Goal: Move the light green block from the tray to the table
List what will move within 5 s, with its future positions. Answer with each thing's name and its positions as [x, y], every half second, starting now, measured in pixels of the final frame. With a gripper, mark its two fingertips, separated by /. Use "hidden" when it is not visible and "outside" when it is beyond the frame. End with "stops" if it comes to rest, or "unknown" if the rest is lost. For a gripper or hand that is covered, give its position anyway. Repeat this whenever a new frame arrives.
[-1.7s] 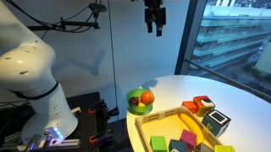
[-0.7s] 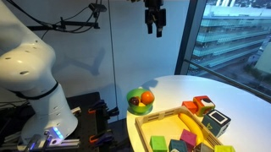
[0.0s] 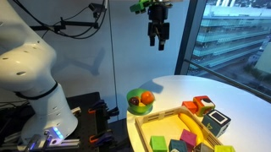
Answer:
gripper: [160, 51]/[152, 47] [159, 69]/[152, 64] [150, 89]/[146, 79] [155, 105]/[152, 91] [156, 108]/[153, 94] [155, 111]/[152, 96] [151, 129]/[151, 111] [149, 147]/[150, 125] outside/[153, 132] [156, 150]/[156, 130] [161, 150]/[160, 131]

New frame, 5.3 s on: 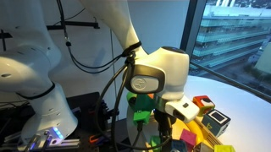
light green block: [158, 145] [159, 145] [160, 144] [165, 129] [170, 114] [171, 103] [169, 101] [166, 102] stops
gripper: outside/[160, 132] outside/[159, 135] outside/[162, 140] [168, 136]/[166, 125] [173, 116]/[171, 108] [174, 105]/[172, 99] [172, 102]/[170, 97] [172, 103]/[169, 96] [172, 108]/[168, 100] [171, 106]/[165, 96] [161, 92]/[155, 82]

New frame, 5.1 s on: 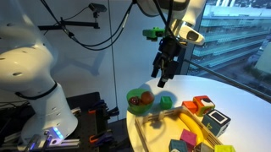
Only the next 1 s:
gripper: [159, 87]/[153, 78] [158, 70]/[152, 63] [160, 57]/[151, 49]

